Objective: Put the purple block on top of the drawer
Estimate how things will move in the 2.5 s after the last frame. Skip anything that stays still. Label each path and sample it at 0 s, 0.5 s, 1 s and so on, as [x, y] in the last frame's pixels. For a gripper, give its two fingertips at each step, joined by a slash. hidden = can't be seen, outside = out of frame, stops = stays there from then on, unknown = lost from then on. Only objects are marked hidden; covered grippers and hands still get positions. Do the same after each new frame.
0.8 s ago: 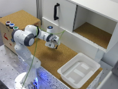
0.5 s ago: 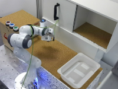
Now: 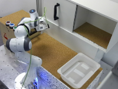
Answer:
gripper: [41, 28]/[38, 29] [35, 21]/[33, 23] [30, 21]/[28, 22] [28, 20]/[26, 22] [29, 19]/[25, 21] [29, 19]/[24, 21]

